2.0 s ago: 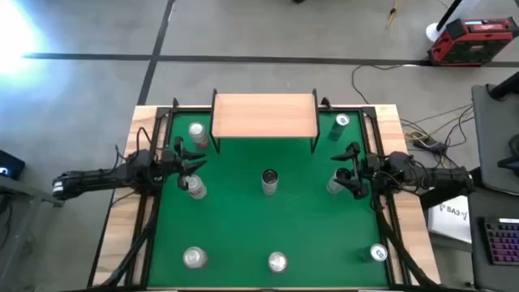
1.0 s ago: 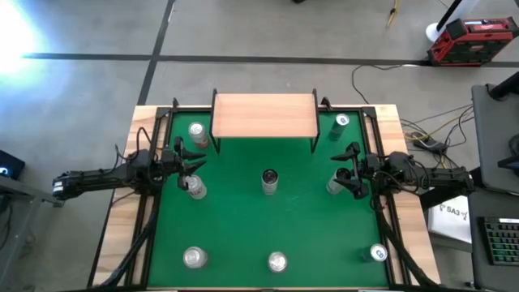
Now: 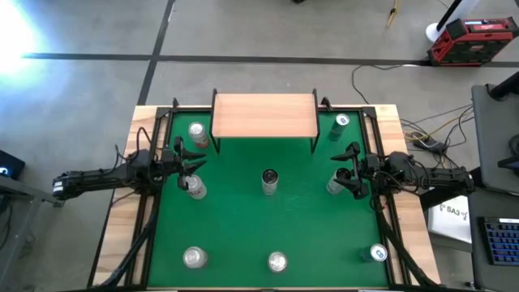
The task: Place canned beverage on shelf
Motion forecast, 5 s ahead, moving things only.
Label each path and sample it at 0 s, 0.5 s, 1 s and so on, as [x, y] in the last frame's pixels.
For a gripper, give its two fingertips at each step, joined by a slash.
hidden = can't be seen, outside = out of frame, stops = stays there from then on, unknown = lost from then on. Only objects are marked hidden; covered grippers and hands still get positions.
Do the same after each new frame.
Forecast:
robot's left gripper: [206, 155]/[206, 160] [206, 155]/[206, 160] [206, 156]/[206, 160] [206, 156]/[206, 160] [206, 155]/[206, 160] [195, 134]/[198, 137] [186, 128]/[188, 129] [183, 129]/[186, 130] [182, 134]/[186, 133] [184, 139]/[188, 136] [189, 131]/[195, 127]

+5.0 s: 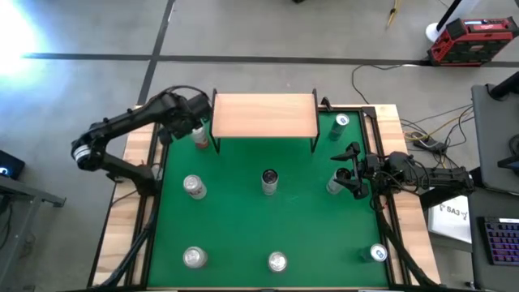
silver and red beverage can: [199, 135] [199, 135] [199, 135] [199, 135] [198, 136] [196, 137] [191, 130] [186, 118] [193, 101] [204, 97] [227, 97]
robot's left gripper: [189, 131]/[195, 127] [193, 131]/[199, 126] [188, 132]/[204, 121] [191, 136]/[207, 125] [190, 139]/[205, 129] [192, 143]/[206, 134] [188, 143]/[200, 136] [180, 123]/[193, 116] [188, 105]/[202, 101] [198, 98]/[213, 96] [218, 98]/[234, 98]

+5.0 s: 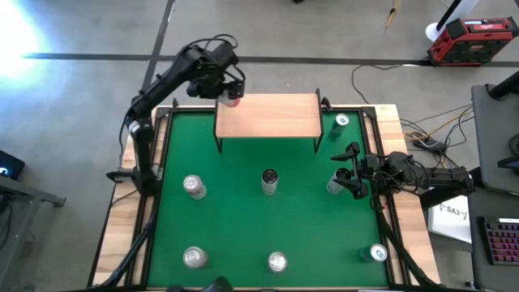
robot's left gripper: [218, 98]/[234, 98] [221, 100]/[236, 103] [220, 104]/[235, 108] [219, 104]/[235, 108] [220, 103]/[236, 106] [220, 105]/[240, 109] [223, 106]/[245, 109] [224, 113]/[247, 111] [221, 112]/[243, 108] [220, 106]/[241, 102] [225, 101]/[239, 99]

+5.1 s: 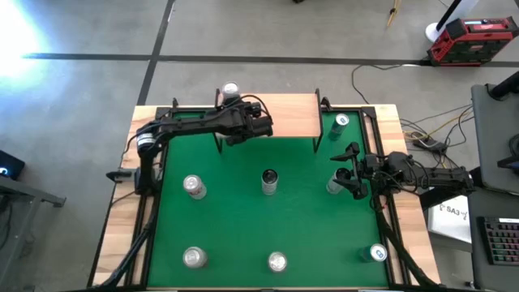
robot's left gripper: [226, 101]/[238, 99] [224, 102]/[240, 99] [224, 98]/[245, 96] [223, 94]/[243, 91] [225, 93]/[242, 91] [224, 94]/[239, 91] [221, 95]/[236, 91] [223, 91]/[238, 88] [222, 92]/[239, 89] [221, 95]/[242, 92] [218, 101]/[241, 101]

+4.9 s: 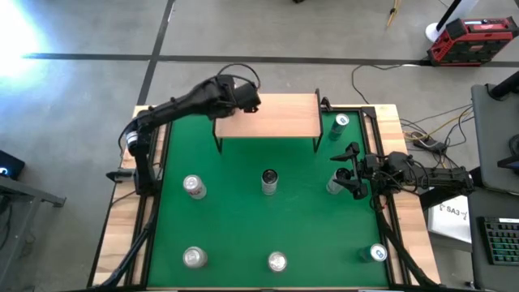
robot's left gripper: [221, 103]/[243, 102] [217, 98]/[240, 98] [224, 93]/[236, 111] [216, 79]/[224, 101] [217, 77]/[223, 98] [218, 74]/[221, 96] [225, 77]/[224, 98] [229, 79]/[228, 99] [230, 84]/[227, 100] stops

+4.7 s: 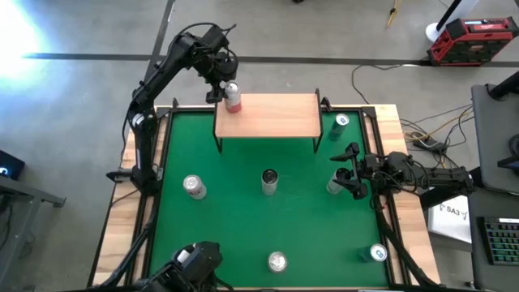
robot's left gripper: [230, 85]/[229, 97] [228, 85]/[230, 97] [225, 82]/[228, 95] [224, 83]/[229, 95] [226, 83]/[233, 94] [225, 84]/[232, 95] [226, 84]/[233, 94] [225, 87]/[234, 98] [222, 84]/[233, 98] [210, 83]/[223, 96] [181, 135]/[198, 142]

